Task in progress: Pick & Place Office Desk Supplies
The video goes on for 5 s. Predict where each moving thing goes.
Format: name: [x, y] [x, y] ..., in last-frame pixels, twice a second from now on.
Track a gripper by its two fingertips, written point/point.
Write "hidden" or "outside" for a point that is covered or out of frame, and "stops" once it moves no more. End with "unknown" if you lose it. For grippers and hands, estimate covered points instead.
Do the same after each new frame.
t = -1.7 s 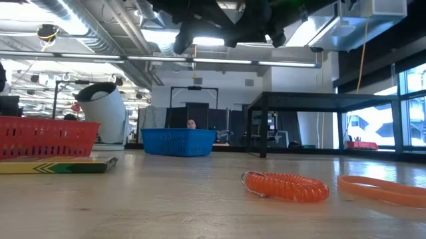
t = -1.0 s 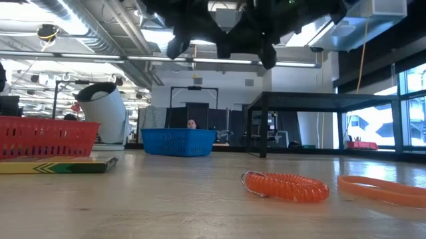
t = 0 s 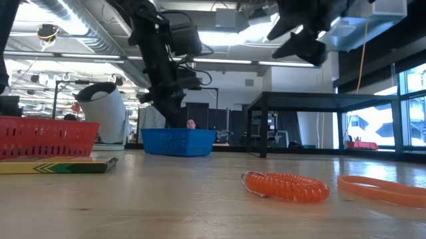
orange rubber band: [390, 191] [390, 191] [390, 191] [390, 191] [390, 191] [390, 191] [390, 191] [390, 191] [384, 190] [312, 120] [218, 15]
robot's left gripper: [177, 128]/[178, 128] [168, 129]/[172, 129] [163, 120]/[168, 119] [169, 87]/[173, 82] [169, 64]/[172, 57] [169, 59]/[171, 51] [169, 57]/[170, 49] [168, 58]/[171, 49] [168, 58]/[171, 49] [168, 52]/[167, 41] [203, 17]/outside
robot's right gripper: [268, 40]/[272, 57] [309, 38]/[314, 64] [383, 83]/[386, 107] [375, 125]/[369, 145] [334, 124]/[332, 138] [334, 128]/[328, 140] [322, 130]/[317, 139] [356, 173]/[337, 172] [350, 193]/[347, 192] [271, 103]/[270, 103] [223, 26]/[223, 26]

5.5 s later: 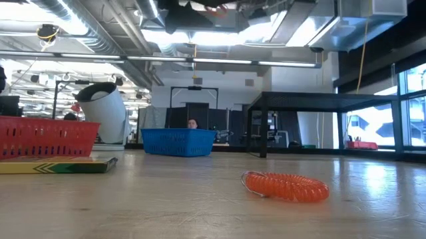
orange rubber band: [216, 10] [206, 10] [188, 72] [184, 121] hidden hidden hidden hidden hidden hidden hidden
orange rubber band: hidden hidden hidden hidden hidden hidden hidden hidden hidden [292, 42] [237, 15]
robot's left gripper: [213, 25]/[217, 7] [219, 13]/[219, 12] [189, 87]/[189, 87] [172, 125]/[173, 125] [171, 112]/[175, 110] [183, 68]/[187, 61] [184, 58]/[187, 50] [184, 58]/[187, 50] [184, 57]/[187, 50] [207, 24]/[205, 12] [224, 5]/outside
robot's right gripper: [216, 3]/[216, 3] [216, 5]/[216, 5] [248, 17]/[251, 31] [321, 52]/[324, 69] outside outside outside outside [405, 127]/[405, 127] [291, 37]/[291, 37] outside

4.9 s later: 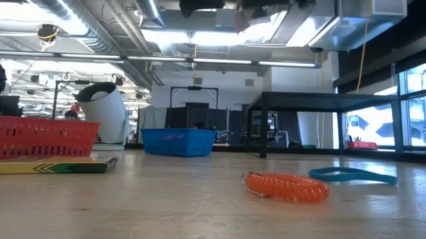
orange rubber band: [242, 19] [224, 5] [219, 7] [199, 50] hidden hidden hidden hidden hidden hidden hidden
teal rubber band: [352, 175] [352, 175] [352, 175] [352, 175] [352, 175] [352, 175] [352, 175] [346, 174] [336, 173] [298, 118] [259, 60]
robot's left gripper: [224, 5]/outside outside outside [204, 46]/[204, 46] [184, 115]/[184, 115] [180, 115]/[182, 114] [185, 71]/[188, 66] [179, 27]/[183, 18] outside [174, 10]/outside [204, 4]/outside
robot's right gripper: [245, 9]/[245, 9] outside outside outside/[240, 10] [312, 37]/[308, 60] [359, 113]/[350, 126] [338, 156]/[326, 156] [338, 183]/[323, 179] [317, 173]/[316, 173] [230, 54]/[230, 54] [217, 9]/[217, 9]

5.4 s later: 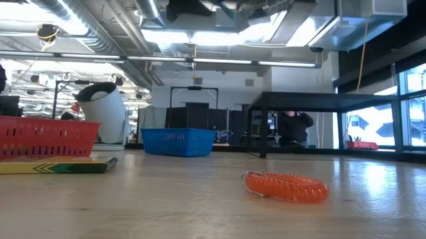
teal rubber band: [226, 10] [212, 16] [191, 49] [183, 119] hidden hidden hidden hidden hidden hidden hidden
orange coil keychain: [286, 187] [286, 187] [286, 187] [286, 187] [286, 187] [286, 187] [286, 187] [288, 186] [298, 185] [233, 119] [224, 36]
robot's left gripper: [213, 13]/outside [213, 11]/[213, 10] [196, 57]/[196, 57] [182, 115]/[182, 115] [168, 107]/[174, 105] [149, 71]/[151, 66] [139, 31]/[138, 21] [146, 22]/[145, 10] [155, 17]/[156, 4] [153, 16]/[153, 2] [179, 8]/outside
robot's right gripper: [215, 3]/[215, 3] [213, 2]/[213, 2] outside outside [246, 1]/[251, 17] [273, 42]/[270, 60] [276, 98]/[259, 112] [289, 171]/[262, 167] [275, 191]/[267, 187] [236, 125]/[235, 125] [226, 40]/[226, 40]

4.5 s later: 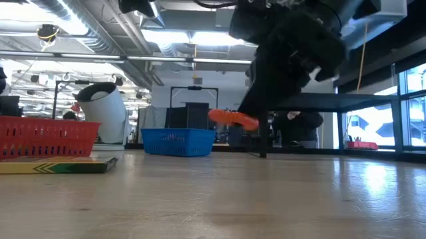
orange coil keychain: [233, 119] [224, 36] [234, 14] [231, 15] [225, 16] hidden hidden hidden hidden hidden hidden
yellow and green crayon box: [52, 165] [52, 165] [52, 165] [52, 165] [52, 165] [52, 165] [52, 165] [52, 165] [52, 165] [87, 165] [147, 164]
robot's left gripper: [153, 16]/[153, 2] [179, 8]/outside [221, 16]/[226, 2] [230, 24]/[234, 14] [220, 32]/[220, 31] [111, 64]/[111, 63] [61, 100]/[61, 100] [55, 93]/[56, 92] [85, 74]/[90, 64] [70, 136]/[65, 135] [120, 163]/[123, 165]
robot's right gripper: [236, 125]/[235, 125] [226, 40]/[226, 40] [237, 17]/[237, 17] [236, 14]/[236, 14] outside/[235, 4] outside outside/[262, 11] outside/[262, 11] [260, 5]/[255, 19] [267, 32]/[260, 45] [262, 48]/[258, 63]

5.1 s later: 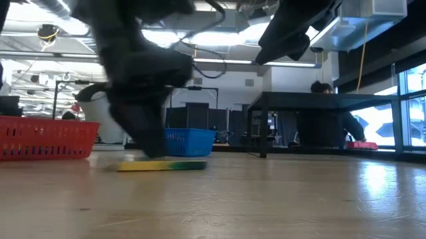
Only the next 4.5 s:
yellow and green crayon box: [158, 163] [168, 163] [168, 163] [169, 163] [170, 162] [171, 161] [172, 161] [172, 157] [156, 147] [116, 163]
red plastic basket: [40, 138] [40, 138] [40, 138] [40, 138] [40, 138] [37, 138] [32, 138] [29, 138] stops
robot's left gripper: [149, 159]/[156, 159] [127, 132]/[130, 127] [126, 143]/[127, 140] [120, 165]/[121, 158] [125, 165]/[127, 153] [127, 165]/[137, 153] [136, 170]/[146, 163] [133, 162]/[133, 162] [138, 102]/[138, 102] [116, 71]/[116, 70]
robot's right gripper: [262, 47]/[258, 63] [262, 70]/[259, 87] [239, 120]/[240, 140] [190, 163]/[198, 174] [190, 168]/[200, 172] [201, 171]/[206, 175] [196, 174]/[202, 176] [200, 167]/[204, 172] [244, 168]/[243, 168] [228, 157]/[230, 160]

